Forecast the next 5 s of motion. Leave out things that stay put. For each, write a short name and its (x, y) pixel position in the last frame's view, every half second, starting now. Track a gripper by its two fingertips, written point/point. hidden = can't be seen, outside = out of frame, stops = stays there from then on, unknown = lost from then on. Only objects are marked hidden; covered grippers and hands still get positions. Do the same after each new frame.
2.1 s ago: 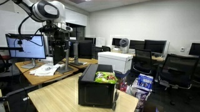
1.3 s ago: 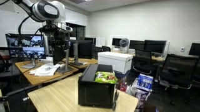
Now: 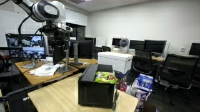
gripper: (64, 55)/(56, 54) (62, 56)/(54, 56) (61, 59)/(51, 59) (59, 61)/(47, 62) (59, 63)/(46, 64) (59, 62)/(48, 64) (60, 61)/(51, 63) (61, 61)/(51, 63) (65, 63)/(58, 65) (68, 67)/(61, 70) (71, 71)/(64, 75)

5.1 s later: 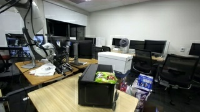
gripper: (72, 71)/(66, 75) (76, 72)/(70, 76) (84, 75)/(78, 79) (83, 77)/(79, 79) (80, 75)/(77, 77) (75, 75)/(72, 77) (73, 75)/(70, 77) (75, 75)/(72, 79) (79, 75)/(77, 79) (83, 78)/(81, 81) (81, 80)/(81, 81)

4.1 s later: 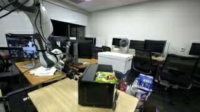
black microwave door: (84, 82) (84, 82) (84, 82) (84, 82) (80, 81) (76, 80) (75, 80) (75, 80) (75, 80) (75, 80) (74, 79)
gripper: (80, 75)/(78, 80) (82, 79)/(81, 82) (81, 80)/(81, 81) (81, 80)/(81, 81) (77, 80)/(77, 81) (66, 79)/(65, 80) (62, 78)/(58, 80) (61, 72)/(56, 72) (67, 64)/(63, 63) (74, 69)/(72, 69) (69, 75)/(69, 75)

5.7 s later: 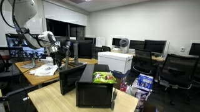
black microwave door: (72, 79) (72, 79) (72, 79) (72, 79) (72, 77) (71, 75) (71, 75) (71, 76) (72, 76) (72, 76) (72, 75)
gripper: (61, 70)/(61, 70) (61, 68)/(61, 68) (71, 65)/(71, 65) (72, 72)/(72, 72) (63, 74)/(63, 74) (56, 69)/(56, 69) (53, 66)/(53, 66) (62, 66)/(62, 66) (68, 67)/(68, 67) (71, 71)/(71, 71) (65, 69)/(64, 69)

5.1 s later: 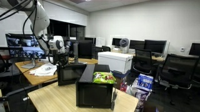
gripper: (64, 69)/(64, 69) (61, 67)/(61, 67) (66, 66)/(63, 67) (77, 57)/(71, 58) (81, 54)/(73, 54) (83, 52)/(75, 53) (88, 55)/(79, 56) (90, 58)/(81, 61) (98, 63)/(90, 66) (97, 67)/(89, 70) (95, 68)/(87, 70)

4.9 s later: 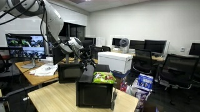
green snack bag: (104, 78) (104, 78) (104, 78) (104, 78) (104, 78) (104, 78) (104, 78) (102, 78) (100, 78) (91, 76) (85, 72)
gripper: (96, 68)/(88, 70) (95, 69)/(87, 71) (96, 70)/(89, 72) (99, 70)/(91, 72) (101, 71)/(94, 74) (102, 73)/(94, 76) (100, 74)/(96, 76) (96, 75)/(96, 75) (92, 75)/(92, 75) (84, 72)/(84, 72) (77, 68)/(77, 68)

